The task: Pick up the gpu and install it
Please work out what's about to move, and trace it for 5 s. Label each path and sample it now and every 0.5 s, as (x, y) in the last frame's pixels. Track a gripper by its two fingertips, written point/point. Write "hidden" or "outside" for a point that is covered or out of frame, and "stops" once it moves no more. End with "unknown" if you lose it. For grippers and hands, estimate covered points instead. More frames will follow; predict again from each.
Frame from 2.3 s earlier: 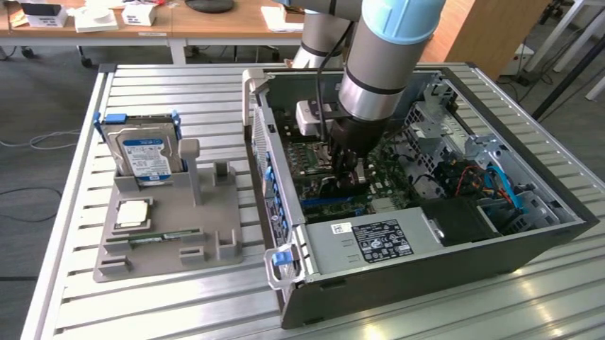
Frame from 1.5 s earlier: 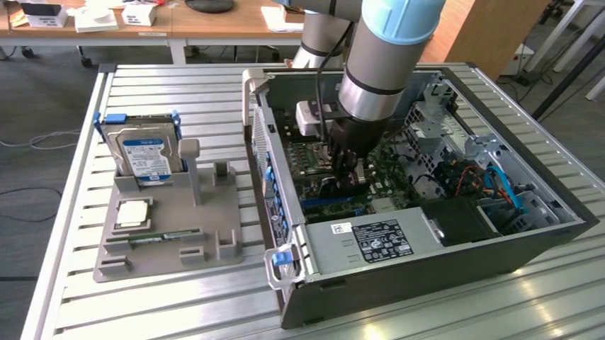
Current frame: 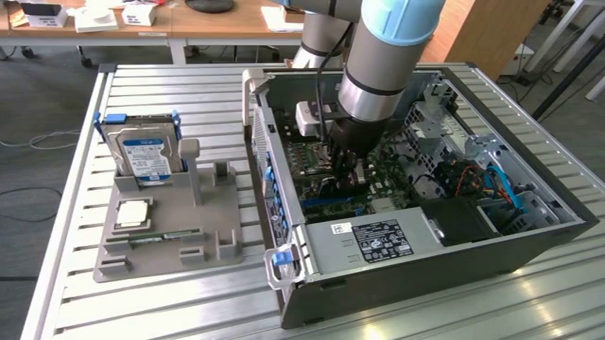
black robot gripper: (339, 187)/(338, 182) (340, 188)/(338, 179) (340, 190)/(338, 176) (340, 190)/(338, 172) (341, 184)/(338, 166) (342, 179)/(339, 161) (343, 176)/(339, 158) (343, 176)/(339, 158) (343, 175)/(340, 158) (343, 171)/(340, 161) (342, 168)/(341, 164)

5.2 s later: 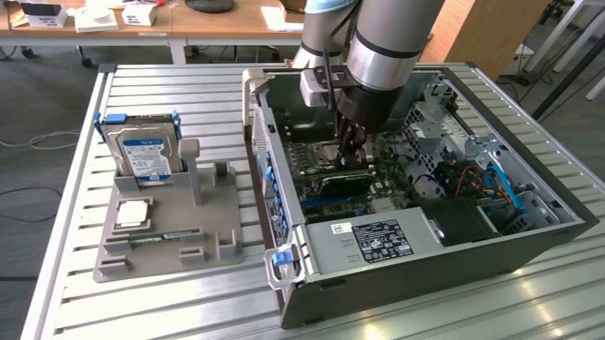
black robot gripper: (342, 167)/(341, 164) (342, 167)/(341, 164) (337, 168)/(336, 165) (329, 169)/(328, 166) (326, 170)/(325, 167) (323, 171)/(322, 168) (320, 172)/(319, 169) (317, 173)/(316, 170) stops

